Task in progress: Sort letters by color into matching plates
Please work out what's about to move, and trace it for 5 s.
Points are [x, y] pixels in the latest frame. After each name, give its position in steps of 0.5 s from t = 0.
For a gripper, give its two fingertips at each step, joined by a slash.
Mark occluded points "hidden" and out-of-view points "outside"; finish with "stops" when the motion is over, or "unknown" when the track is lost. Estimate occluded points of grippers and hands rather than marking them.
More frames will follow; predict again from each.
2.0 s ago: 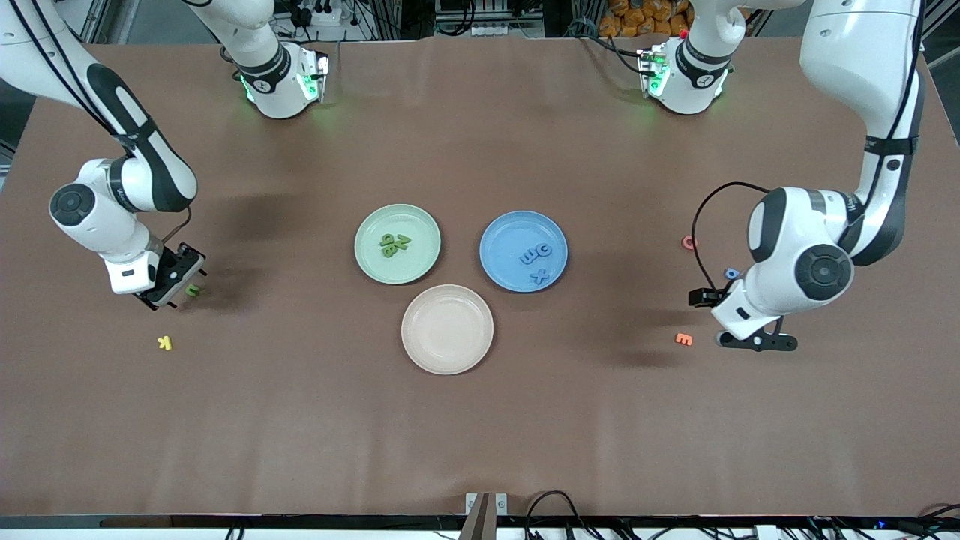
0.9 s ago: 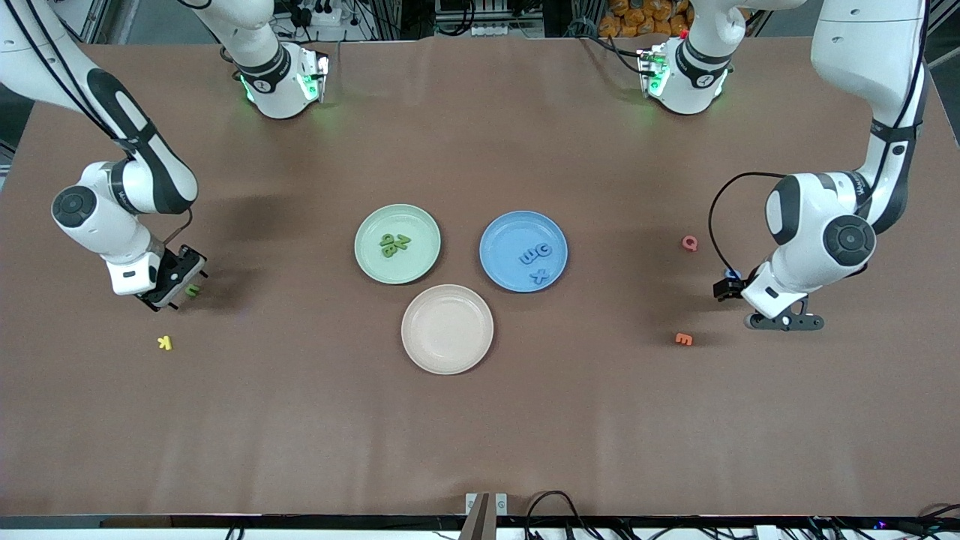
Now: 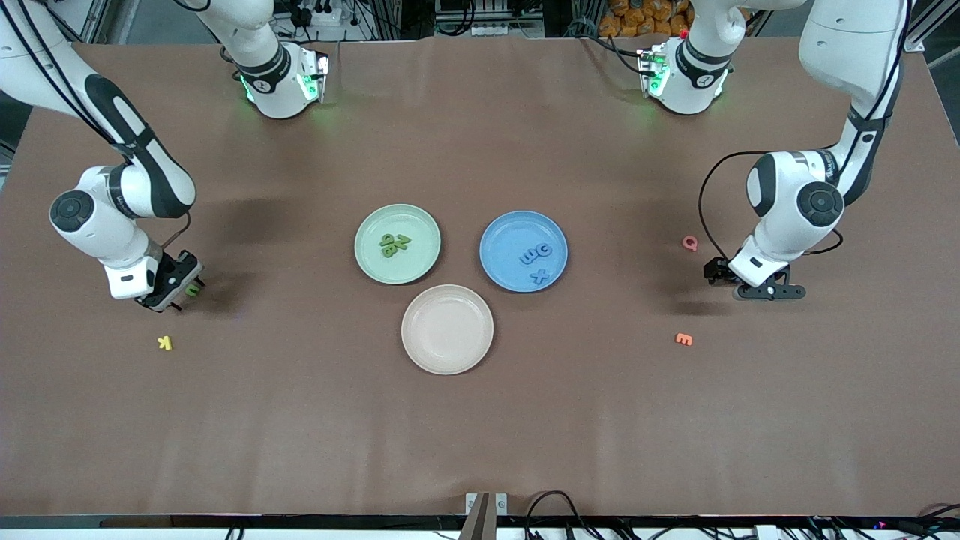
robot's left gripper: [711, 282]/[751, 282] [714, 278]/[753, 279] [712, 274]/[749, 277] [710, 272]/[747, 276] [709, 271]/[746, 275] [713, 271]/[749, 275] [713, 273]/[746, 277] [720, 278]/[735, 280] [719, 278]/[733, 280] [721, 285]/[735, 288] [710, 290]/[726, 293]
robot's right gripper: [178, 307]/[199, 285] [182, 305]/[196, 289] [183, 303]/[191, 295] [183, 303]/[191, 295] [182, 303]/[191, 296] [184, 303]/[194, 297] [182, 301]/[193, 296] [197, 298]/[208, 295] [230, 285]/[241, 284] [261, 270]/[272, 268] [295, 258]/[306, 257]

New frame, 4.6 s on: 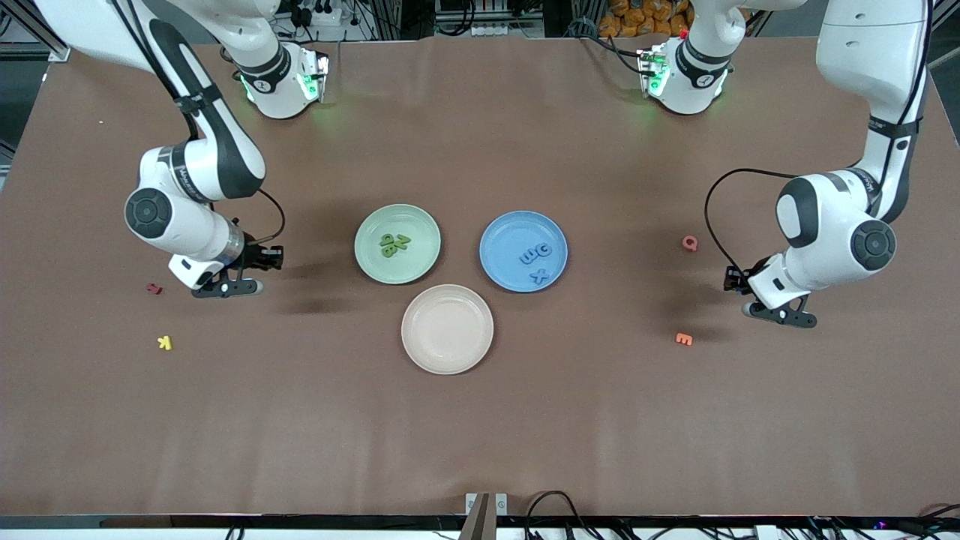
robot's left gripper: [726, 288]/[741, 291] [699, 290]/[715, 292] [649, 283]/[665, 285] [595, 264]/[612, 266] [547, 250]/[563, 251] [526, 244]/[543, 244] [503, 243]/[545, 242] [515, 259]/[560, 256] [560, 277]/[607, 272] [618, 252]/[672, 250] [697, 246]/[752, 235]
robot's right gripper: [269, 266]/[280, 265] [305, 255]/[316, 254] [344, 239]/[355, 238] [377, 231]/[388, 230] [362, 237]/[394, 235] [331, 253]/[370, 252] [244, 282]/[286, 282] [168, 297]/[212, 299] [129, 293]/[175, 298] [74, 266]/[127, 272] [17, 211]/[78, 219]

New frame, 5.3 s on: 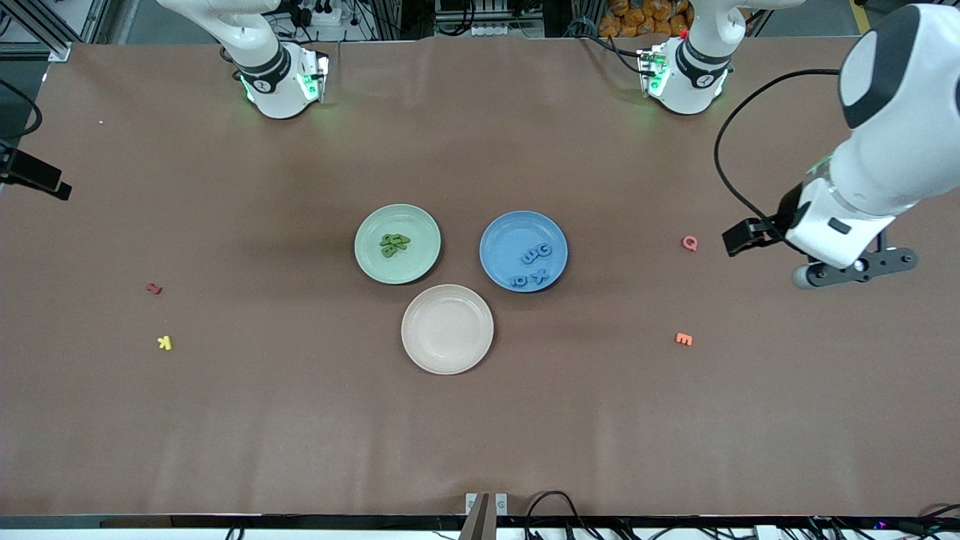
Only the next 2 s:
robot's left gripper: [733, 252]/[789, 241] [775, 237]/[833, 225] [776, 223]/[834, 211] [778, 232]/[836, 220] [784, 238]/[842, 227]
robot's right gripper: [4, 186]/[68, 194] [42, 202]/[102, 208] [58, 203]/[118, 208] [57, 207]/[117, 212] [52, 211]/[112, 216]

